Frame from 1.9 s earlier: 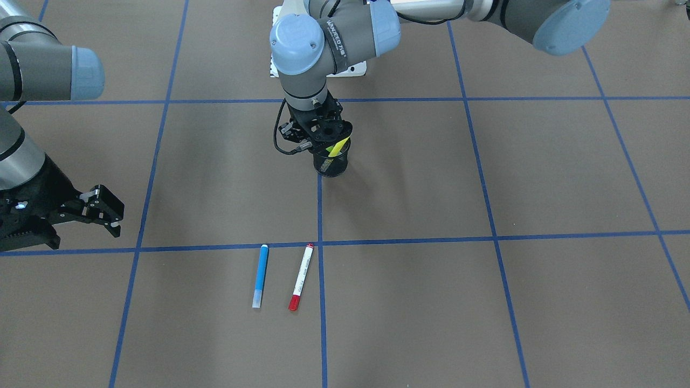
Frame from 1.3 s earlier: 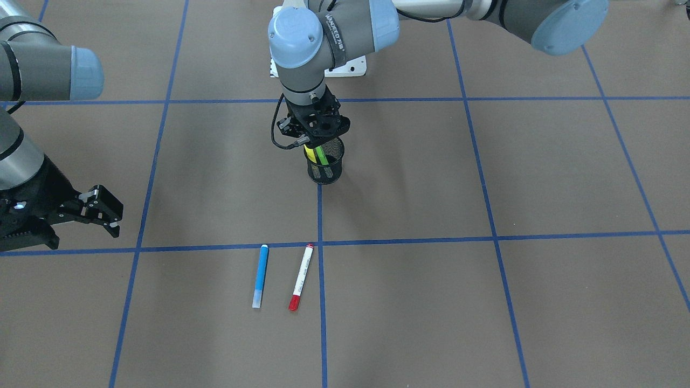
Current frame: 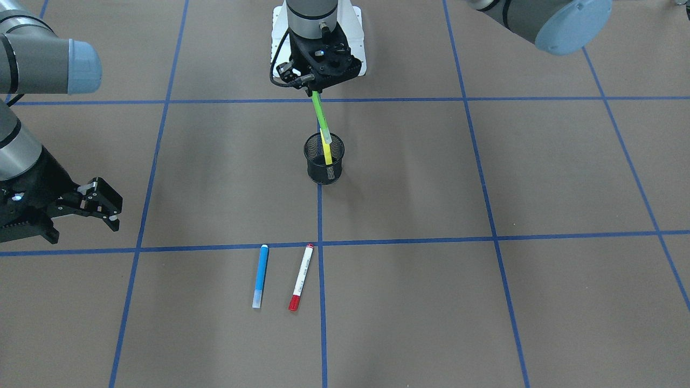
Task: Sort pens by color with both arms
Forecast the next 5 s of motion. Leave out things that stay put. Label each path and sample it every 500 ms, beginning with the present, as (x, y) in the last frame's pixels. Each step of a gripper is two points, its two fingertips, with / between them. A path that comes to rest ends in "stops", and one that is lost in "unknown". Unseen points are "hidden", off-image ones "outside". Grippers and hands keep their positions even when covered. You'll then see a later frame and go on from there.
green highlighter pen: (320, 115) (323, 126) (324, 152) (320, 210) (328, 235) (337, 258) (345, 281) stops
robot's left gripper: (318, 92)/(310, 95) (323, 89)/(314, 90) (330, 117)/(320, 117) (328, 180)/(317, 179) (339, 251)/(328, 249) (370, 279)/(361, 277) (358, 262)/(350, 260) (353, 260)/(342, 257) (359, 258)/(320, 246) (375, 247)/(330, 235) (434, 210)/(382, 198)
robot's right gripper: (116, 228)/(59, 239) (117, 227)/(61, 238) (117, 228)/(62, 239) (117, 228)/(62, 239) (119, 229)/(63, 239) (120, 229)/(65, 239) (120, 229)/(65, 239) (120, 229)/(65, 239) (125, 227)/(70, 237) (139, 221)/(86, 229) (190, 192)/(137, 196)

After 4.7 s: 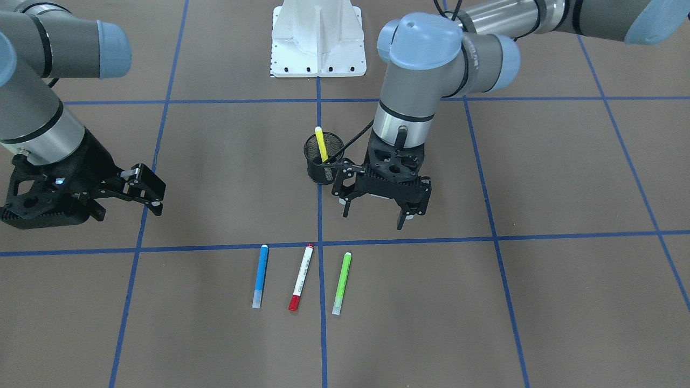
yellow highlighter pen: (323, 152) (323, 152) (323, 152) (323, 152) (323, 152) (323, 152) (324, 152) (325, 151) (326, 151) (317, 136) (323, 170)
robot's left gripper: (395, 229)/(347, 217) (484, 208)/(428, 193) (543, 209)/(485, 190) (548, 202)/(492, 183) (549, 201)/(493, 183) (549, 200)/(493, 182) (550, 196)/(494, 178) stops
robot's right gripper: (158, 212)/(105, 217) (224, 172)/(173, 176) (290, 135)/(243, 140) (330, 127)/(289, 132) (330, 126)/(305, 130) (330, 130)/(315, 133) (326, 132)/(313, 135) (324, 131)/(313, 134) (325, 129)/(318, 130) (317, 107)/(309, 109) (306, 103)/(297, 103)

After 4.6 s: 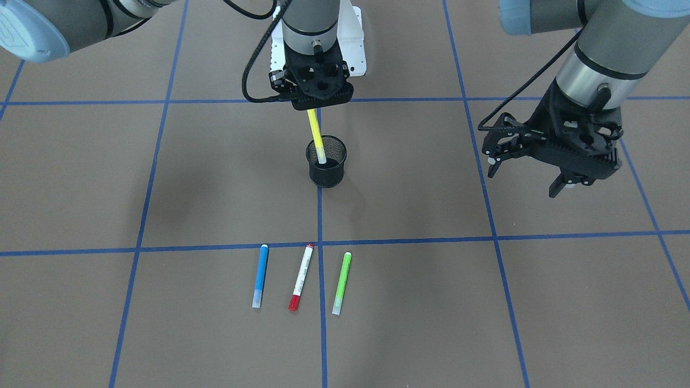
yellow highlighter pen: (316, 133) (324, 178) (332, 224) (340, 270) (368, 274) (375, 279) (378, 286) (381, 293) stops
robot's left gripper: (548, 193)/(492, 175) (548, 191)/(493, 173) (552, 193)/(496, 175) (595, 208)/(536, 190) (642, 225)/(580, 202) (645, 224)/(583, 202) (645, 223)/(583, 200) (645, 217)/(584, 194) (645, 208)/(585, 186) stops
robot's right gripper: (313, 103)/(305, 105) (305, 105)/(295, 105) (315, 154)/(305, 153) (353, 237)/(344, 233) (377, 250)/(369, 247) (388, 252)/(381, 250) (390, 262)/(382, 260) (402, 266)/(376, 263) (432, 259)/(386, 253) (402, 271)/(349, 263) (260, 278)/(204, 277)

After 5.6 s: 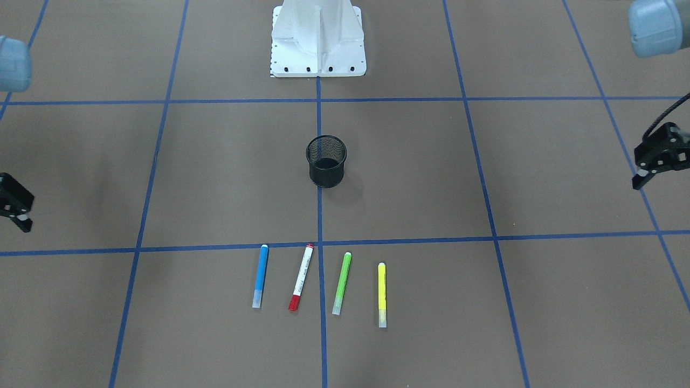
robot's left gripper: outside/(636, 186) outside outside outside outside stops
robot's right gripper: (32, 230)/outside outside outside outside outside outside outside outside outside stops

